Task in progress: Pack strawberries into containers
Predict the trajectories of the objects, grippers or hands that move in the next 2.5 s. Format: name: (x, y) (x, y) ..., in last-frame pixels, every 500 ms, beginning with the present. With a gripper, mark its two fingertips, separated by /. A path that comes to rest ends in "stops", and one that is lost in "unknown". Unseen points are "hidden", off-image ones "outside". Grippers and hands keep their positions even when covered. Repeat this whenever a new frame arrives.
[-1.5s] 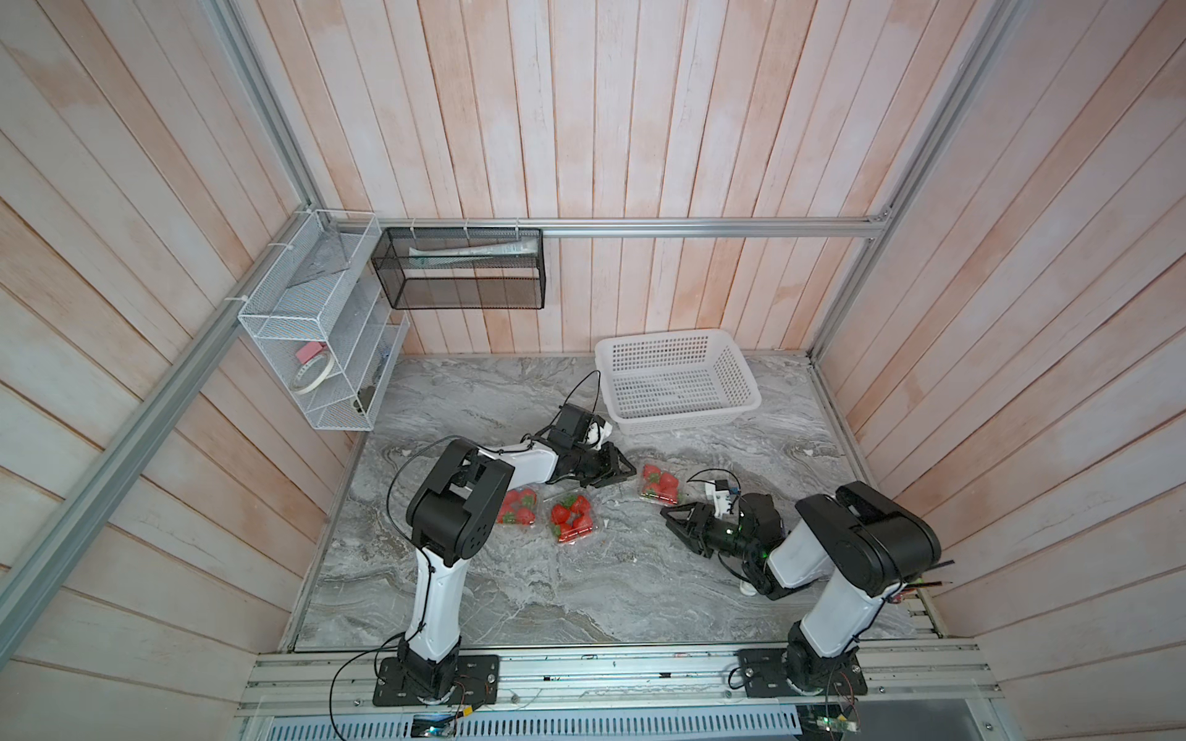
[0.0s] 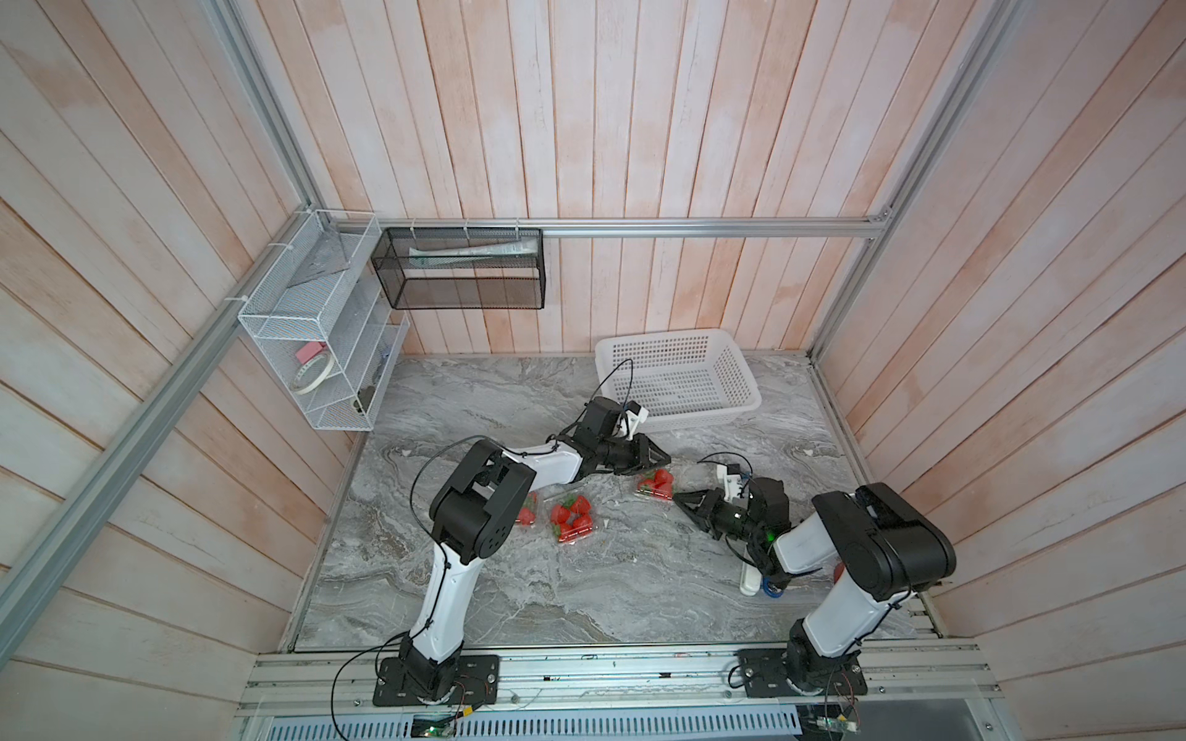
robot's left gripper: (665, 463)/(670, 461) (662, 466)/(668, 464) (622, 434)/(655, 432) (482, 450)/(529, 451) (439, 457)/(484, 456) (433, 448)/(478, 445)
robot's right gripper: (675, 497)/(677, 501) (677, 500)/(681, 507) (710, 442)/(743, 452) (748, 462)/(796, 467) (763, 444)/(809, 454) (772, 446)/(819, 458)

